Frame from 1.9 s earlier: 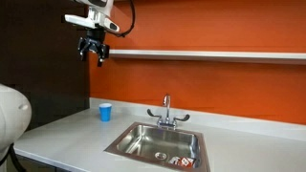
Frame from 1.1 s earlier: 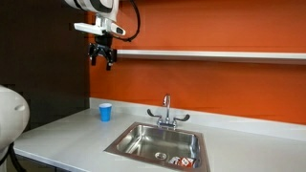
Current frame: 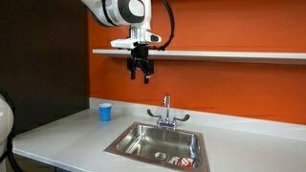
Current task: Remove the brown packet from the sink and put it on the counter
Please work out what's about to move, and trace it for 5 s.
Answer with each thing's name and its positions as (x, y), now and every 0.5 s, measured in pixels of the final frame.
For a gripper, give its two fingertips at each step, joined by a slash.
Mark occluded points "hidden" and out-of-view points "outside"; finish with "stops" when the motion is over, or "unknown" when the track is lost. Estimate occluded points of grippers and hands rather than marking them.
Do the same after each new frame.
gripper: (147, 83)/(134, 80) (158, 97)/(146, 92) (165, 111)/(153, 105) (169, 127)/(157, 120) (170, 137)/(158, 128) (170, 136)/(158, 128) (170, 139)/(158, 131) (176, 143)/(163, 136) (182, 151)/(170, 142) (181, 159)/(168, 150) (182, 164)/(169, 155)

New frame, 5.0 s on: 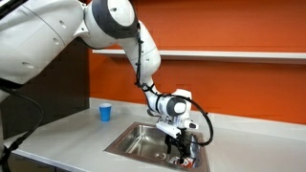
brown snack packet: (182, 162) (182, 162) (182, 162) (182, 163) (183, 163) (182, 161) (181, 154) (179, 145) (172, 141) (161, 138) (149, 135)
gripper: (182, 164)/(169, 155) (183, 165)/(170, 156) (185, 166)/(172, 157) (183, 166)/(175, 161) (180, 163)/(180, 163) (180, 161)/(180, 161) (181, 151)/(181, 151) (180, 142)/(179, 141) (173, 137)/(173, 137) (162, 134)/(161, 134) (150, 131)/(150, 131)

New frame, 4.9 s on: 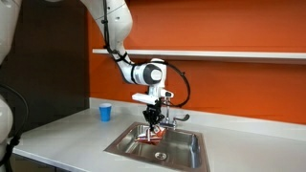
brown snack packet: (151, 135) (138, 132) (124, 130) (111, 131) (102, 133) (99, 136) stops
gripper: (152, 131)/(152, 131) (139, 127)/(139, 127) (125, 125)/(125, 125) (113, 126)/(112, 126) (103, 128)/(103, 128) (100, 132)/(99, 132) (105, 133)/(97, 132) (112, 128)/(96, 126) (115, 123)/(99, 121) (120, 120)/(104, 118) (123, 119)/(107, 117)

